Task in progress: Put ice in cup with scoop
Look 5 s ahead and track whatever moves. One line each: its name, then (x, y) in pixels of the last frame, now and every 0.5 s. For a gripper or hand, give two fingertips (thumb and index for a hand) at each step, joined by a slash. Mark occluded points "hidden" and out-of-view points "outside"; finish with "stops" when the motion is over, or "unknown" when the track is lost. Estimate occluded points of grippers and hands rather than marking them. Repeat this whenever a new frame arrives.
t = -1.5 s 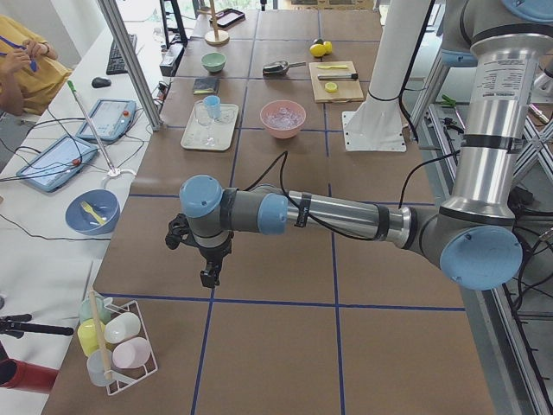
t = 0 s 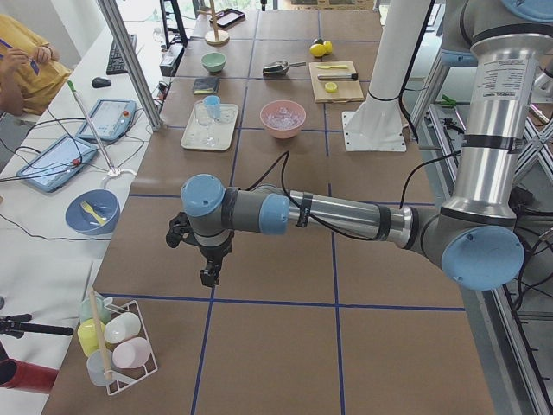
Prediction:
hand on the left: (21, 50)/(29, 59) (19, 49)/(27, 56) (18, 47)/(26, 53) outside outside outside outside outside (5, 53)/(11, 57) stops
hand on the right: (34, 51)/(37, 61) (34, 51)/(38, 62) (35, 51)/(39, 62) (31, 50)/(33, 61) (25, 50)/(25, 61) (20, 49)/(18, 60) (18, 49)/(16, 59) (17, 49)/(15, 59) (16, 49)/(15, 59) (18, 50)/(18, 60) (19, 50)/(20, 61)
robot's left gripper: (216, 282)/(228, 253) (217, 282)/(229, 253) (217, 281)/(228, 252) (215, 278)/(227, 250) (212, 269)/(226, 241) (211, 238)/(228, 214) (218, 205)/(241, 189) (236, 173)/(260, 165) (245, 147)/(268, 144) (246, 142)/(268, 141) (249, 141)/(271, 139)
robot's right gripper: (268, 12)/(269, 6) (268, 13)/(269, 7) (267, 14)/(268, 7) (267, 15)/(268, 9) (267, 18)/(267, 12) (267, 20)/(266, 14) (272, 29)/(271, 24) (282, 41)/(281, 35) (292, 53)/(291, 46) (297, 63)/(296, 56) (298, 69)/(298, 61)

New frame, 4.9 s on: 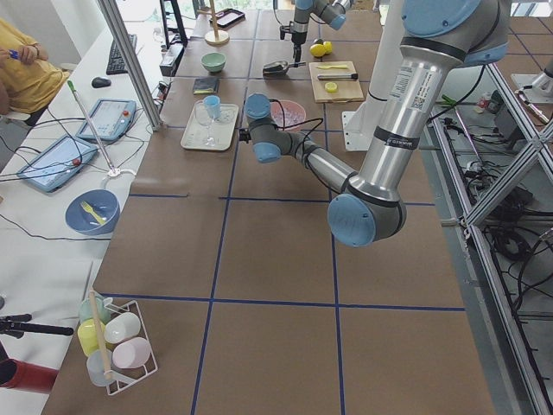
robot's left gripper: (249, 141)/(270, 140) (250, 140)/(271, 139) (250, 139)/(272, 138) (251, 140)/(272, 138) (251, 141)/(273, 139) (251, 141)/(273, 140) (257, 144)/(278, 143) (264, 144)/(284, 143) (269, 142)/(288, 142) stops

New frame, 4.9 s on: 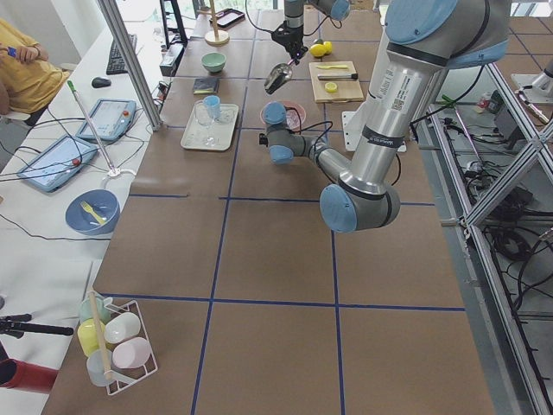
metal scoop: (279, 77) (279, 79) (279, 80) (279, 82) (280, 87) (283, 90) (285, 92) (288, 95) (287, 100) (286, 104) (285, 105)
robot's right gripper: (300, 65)/(297, 63) (298, 60)/(294, 58) (294, 57)/(290, 56) (293, 59)/(288, 57) (293, 62)/(288, 61) (293, 66)/(289, 65) (297, 70)/(293, 69) (299, 73)/(295, 72) (299, 81)/(295, 80) (297, 85)/(293, 84) (298, 87)/(294, 86)

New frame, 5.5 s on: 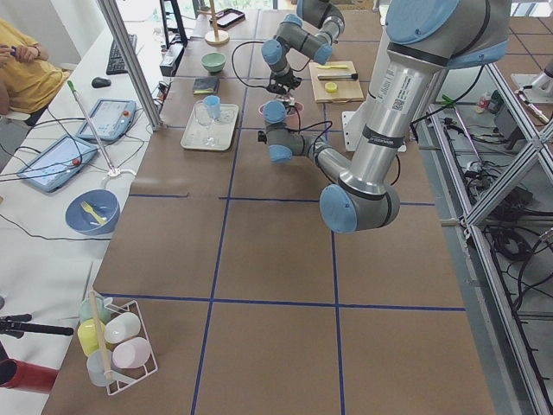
metal scoop: (283, 105) (283, 105) (283, 105) (283, 105) (282, 104) (282, 104) (282, 103) (279, 99) (275, 93) (271, 87) (253, 84)
robot's right gripper: (297, 89)/(293, 88) (296, 92)/(292, 91) (295, 93)/(291, 92) (295, 94)/(292, 93) (295, 97)/(291, 96) (296, 99)/(292, 98) (297, 98)/(293, 97) (297, 96)/(293, 95) (298, 94)/(294, 93) (291, 82)/(287, 81) (277, 68)/(275, 67)

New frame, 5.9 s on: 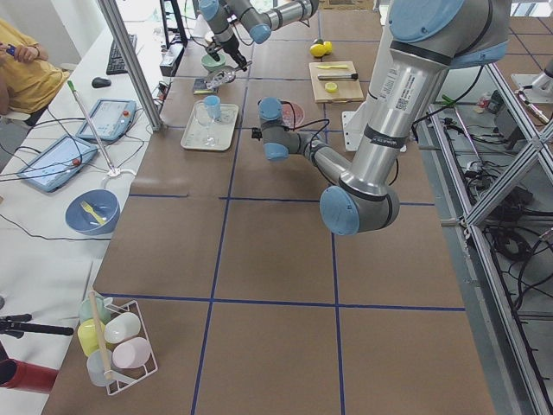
hand on the left: (3, 46)/(8, 50) (3, 46)/(8, 50) (4, 47)/(9, 51) (7, 48)/(13, 53) (10, 48)/(17, 54) (13, 52)/(18, 59) (16, 55)/(19, 64) (15, 58)/(19, 66) stops
hand on the right: (14, 49)/(16, 60) (15, 50)/(16, 60) (16, 51)/(17, 61) (18, 52)/(19, 62) (21, 53)/(21, 63) (15, 48)/(19, 56) (8, 42)/(16, 48) (5, 45)/(8, 51) (3, 47)/(1, 54) stops
robot's right gripper: (249, 70)/(247, 68) (244, 71)/(242, 69) (242, 71)/(239, 68) (240, 66)/(237, 64) (240, 62)/(237, 60) (238, 60)/(235, 58) (237, 59)/(234, 57) (236, 57)/(232, 55) (236, 57)/(232, 55) (235, 55)/(231, 54) (233, 53)/(229, 52)

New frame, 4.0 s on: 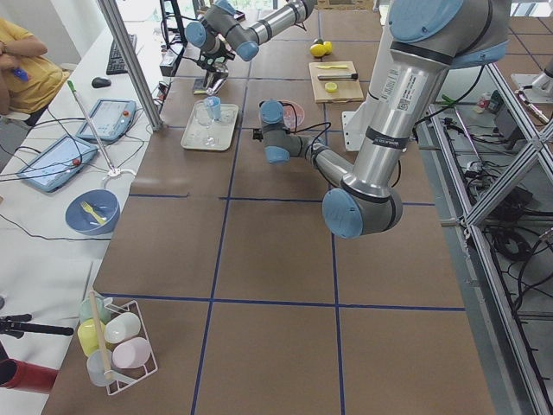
metal scoop: (216, 80) (216, 78) (217, 77) (217, 76) (220, 68) (223, 60) (238, 56) (252, 51) (264, 50) (269, 56) (274, 62)
hand on the right: (3, 47)/(1, 54) (3, 47)/(1, 54) (3, 48)/(0, 55) (3, 48)/(0, 55) (8, 50)/(8, 59) (14, 51)/(16, 62) stops
robot's right gripper: (236, 57)/(232, 55) (235, 56)/(231, 54) (234, 54)/(230, 52) (232, 51)/(228, 49) (235, 44)/(231, 42) (246, 42)/(243, 39) (268, 38)/(266, 35) (282, 46)/(280, 44) (287, 57)/(286, 55) (291, 66)/(291, 63) (295, 68)/(296, 66)

